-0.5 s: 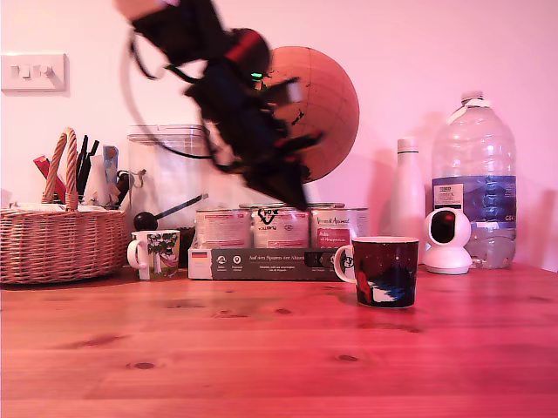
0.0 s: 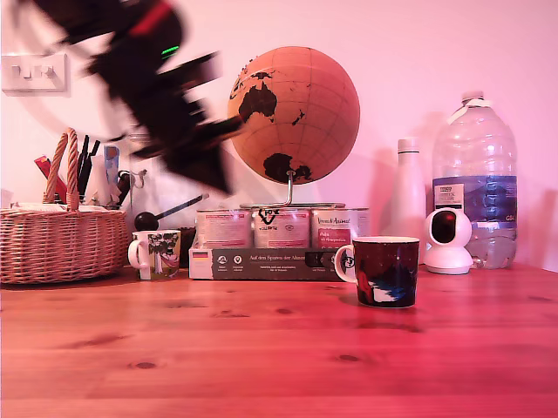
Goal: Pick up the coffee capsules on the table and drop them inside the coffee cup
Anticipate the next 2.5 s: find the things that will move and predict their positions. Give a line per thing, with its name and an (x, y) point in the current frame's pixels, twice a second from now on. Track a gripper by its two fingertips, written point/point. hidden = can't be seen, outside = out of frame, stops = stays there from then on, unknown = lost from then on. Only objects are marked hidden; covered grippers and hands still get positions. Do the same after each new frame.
gripper: (220, 199)/(220, 199) (142, 216)/(142, 216) (66, 245)/(66, 245) (6, 244)/(7, 244) outside outside

